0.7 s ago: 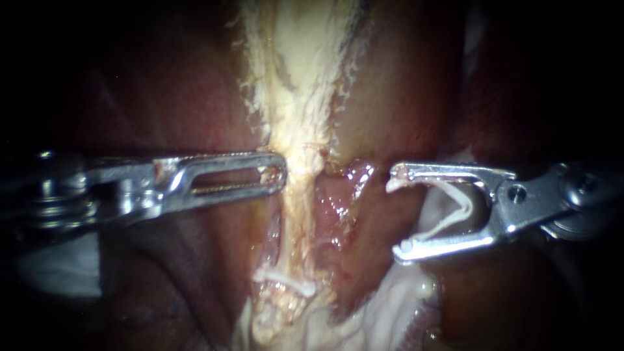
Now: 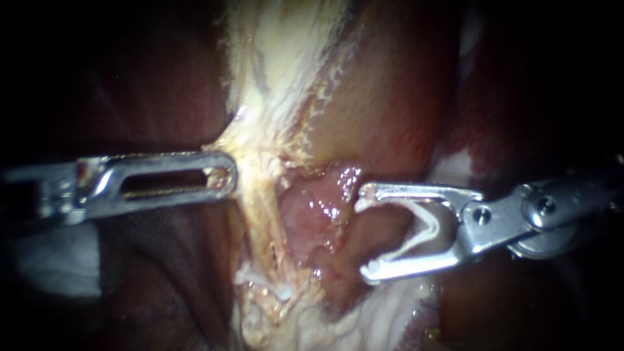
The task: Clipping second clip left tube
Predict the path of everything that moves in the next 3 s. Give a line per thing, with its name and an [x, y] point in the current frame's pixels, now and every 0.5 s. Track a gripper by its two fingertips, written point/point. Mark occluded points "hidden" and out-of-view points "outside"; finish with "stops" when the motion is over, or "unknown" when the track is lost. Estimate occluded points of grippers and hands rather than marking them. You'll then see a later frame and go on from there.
white plastic surgical clip: [404, 231] [322, 268] [290, 277] [276, 289] [260, 302] [251, 296] [256, 289]
right gripper: [360, 191]/[363, 277] [285, 235]/[286, 308] [262, 243]/[253, 316] [246, 253]/[242, 328] [223, 276]/[224, 336] [215, 290]/[215, 304] [221, 282]/[220, 295]

